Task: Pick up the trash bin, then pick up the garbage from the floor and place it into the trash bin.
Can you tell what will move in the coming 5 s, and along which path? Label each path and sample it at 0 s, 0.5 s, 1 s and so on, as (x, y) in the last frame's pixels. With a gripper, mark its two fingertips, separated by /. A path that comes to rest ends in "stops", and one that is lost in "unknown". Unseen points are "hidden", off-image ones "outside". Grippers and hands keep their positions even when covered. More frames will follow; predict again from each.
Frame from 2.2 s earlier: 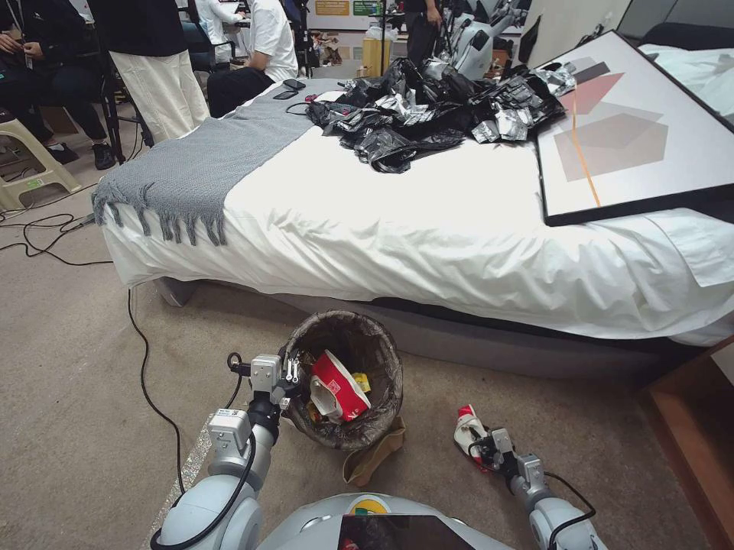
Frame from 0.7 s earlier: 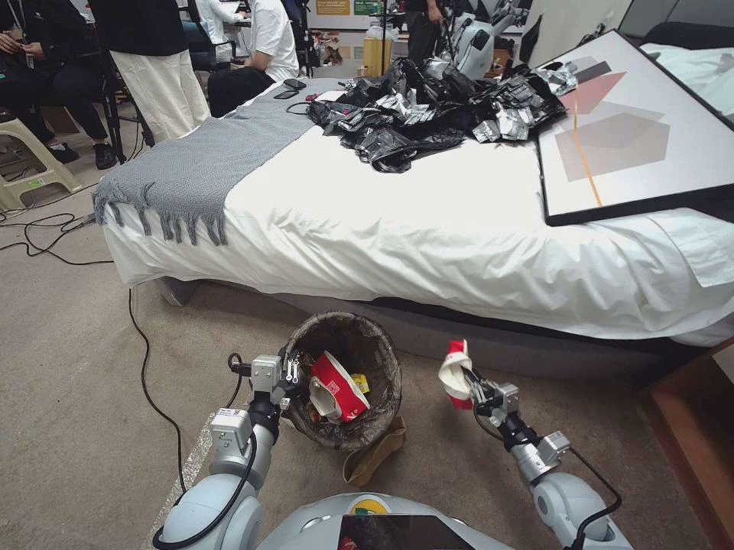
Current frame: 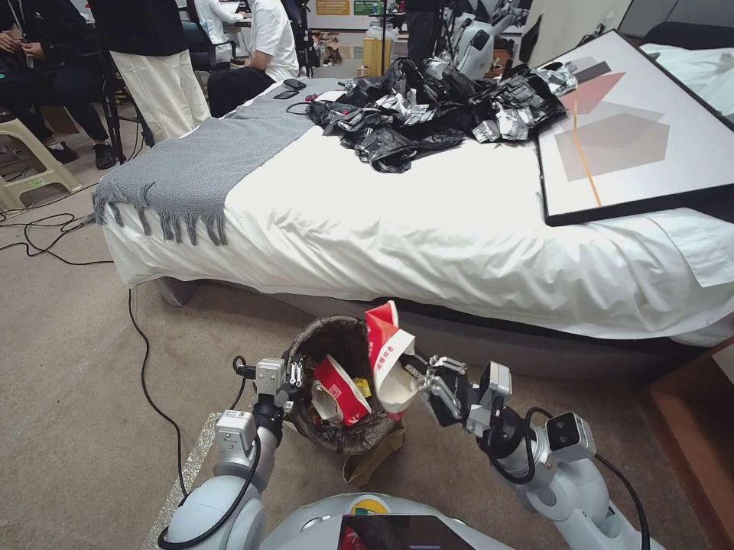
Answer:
crushed red and white paper cup: (391, 356) (375, 371) (369, 366) (353, 392) (348, 398) (342, 403) stops
crushed brown paper bowl: (374, 450) (374, 450) (374, 450) (374, 450) (374, 450) (374, 450) (374, 450) (374, 450) (374, 450) (378, 451) (394, 455)
robot's right gripper: (395, 348)/(395, 348) (378, 365)/(378, 365) (376, 355)/(376, 356) (363, 371)/(363, 371) (365, 379)/(357, 393) (384, 363)/(360, 390) (393, 354)/(363, 383) (432, 320)/(390, 345) (492, 316)/(439, 326) (503, 315)/(450, 323) (507, 311)/(454, 317)

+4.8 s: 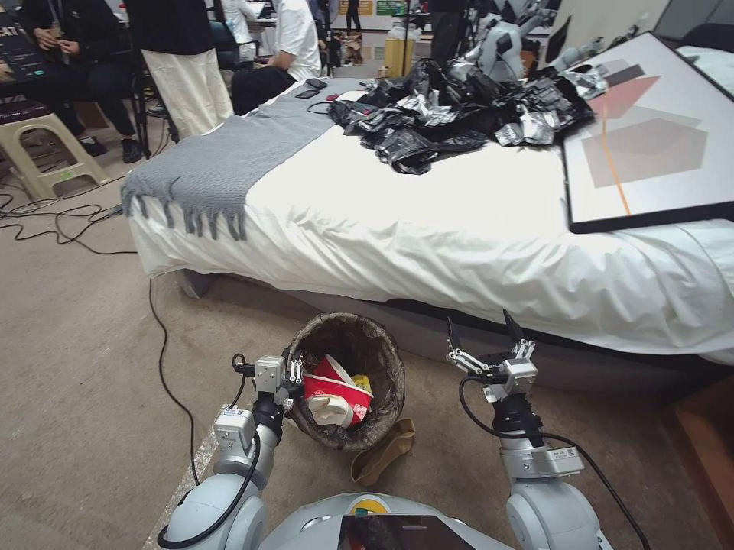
crushed brown paper bowl: (383, 453) (412, 460) (424, 459) (430, 455) (435, 451) stops
robot's right gripper: (503, 312)/(450, 320) (507, 309)/(453, 315) (504, 307)/(451, 314) (505, 306)/(452, 313) (504, 303)/(450, 311) (489, 307)/(441, 326) (451, 357)/(430, 396) (456, 395)/(449, 440) (456, 420)/(456, 468) (457, 420)/(457, 465) (453, 425)/(453, 445)

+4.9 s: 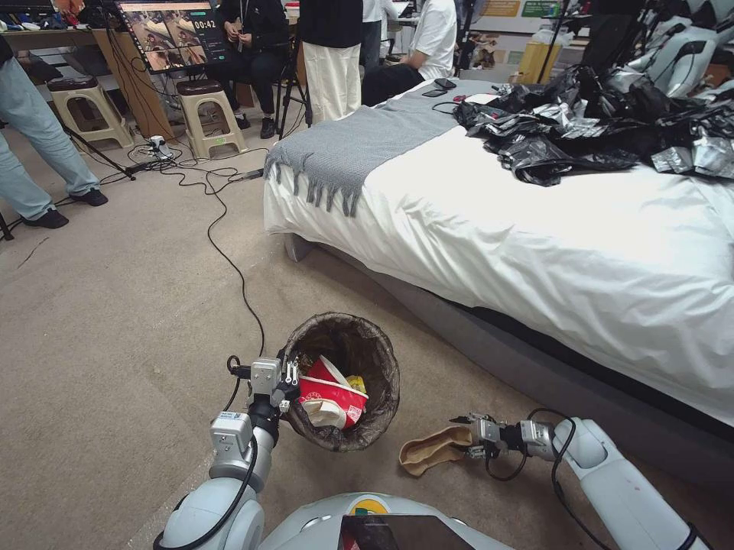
crushed brown paper bowl: (435, 451) (436, 452) (433, 433) (429, 399) (435, 345) (437, 286) (358, 311) (341, 340) (348, 358) (354, 368) (354, 367)
robot's right gripper: (453, 423)/(453, 449) (453, 438)/(453, 438) (453, 438)/(453, 438) (444, 406)/(444, 406) (453, 345)/(453, 345) (465, 295)/(465, 295) (393, 318)/(393, 318) (372, 348)/(372, 348) (378, 359)/(376, 362) (388, 345)/(371, 370) (419, 302)/(380, 342)

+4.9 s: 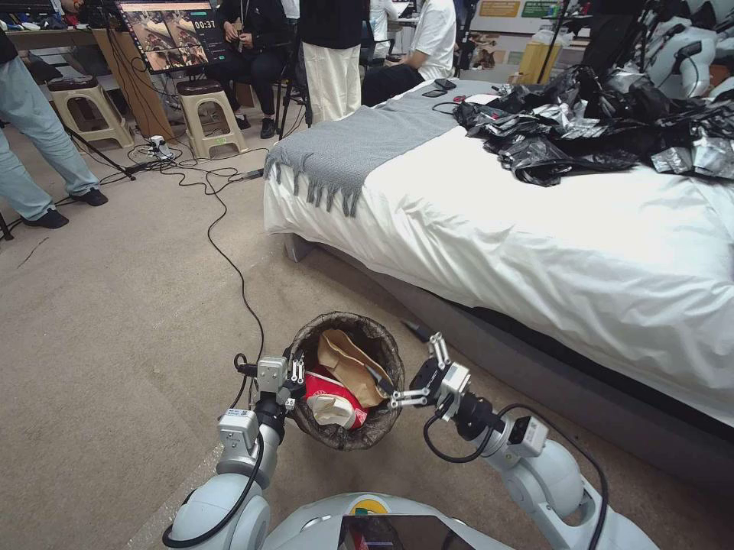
trash bin with dark liner: (345, 380) (343, 374) (341, 370) (338, 367) (331, 357) (318, 343) (307, 344) (311, 347) (326, 377) (337, 401) (345, 410)
crushed red and white paper cup: (335, 400) (333, 394) (330, 391) (328, 388) (322, 380) (311, 366) (302, 369) (305, 371) (322, 397) (335, 414) (342, 420)
crushed brown paper bowl: (354, 368) (353, 362) (352, 359) (350, 354) (343, 345) (330, 329) (320, 332) (322, 336) (339, 362) (351, 381) (357, 390)
robot's left gripper: (301, 341)/(305, 341) (299, 336)/(302, 336) (296, 334)/(300, 334) (295, 331)/(299, 331) (290, 325)/(293, 325) (277, 316)/(281, 316) (257, 313)/(261, 312) (260, 317)/(264, 316) (266, 321)/(270, 321) (289, 354)/(292, 353) (303, 372)/(306, 371)
robot's right gripper: (404, 320)/(370, 364) (494, 298)/(440, 310) (497, 315)/(445, 324) (502, 317)/(449, 326) (505, 308)/(453, 316) (497, 311)/(447, 322) (489, 313)/(440, 325) (487, 313)/(438, 326) (485, 311)/(436, 324) stops

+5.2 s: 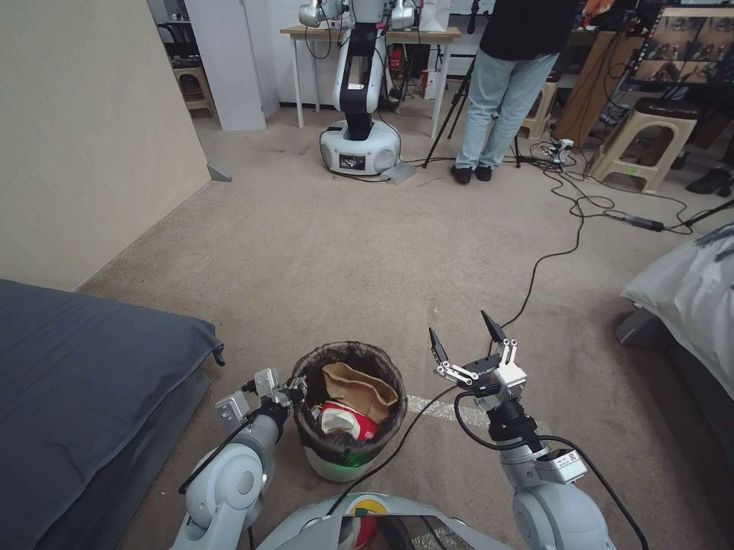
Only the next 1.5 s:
crushed red and white paper cup: (345, 421) (329, 429) stops
robot's left gripper: (303, 374)/(308, 372) (293, 373)/(317, 362) (282, 368)/(316, 354) (244, 331)/(292, 330)
robot's right gripper: (481, 315)/(432, 331) (481, 313)/(432, 330) (480, 313)/(432, 330) (496, 310)/(444, 321)

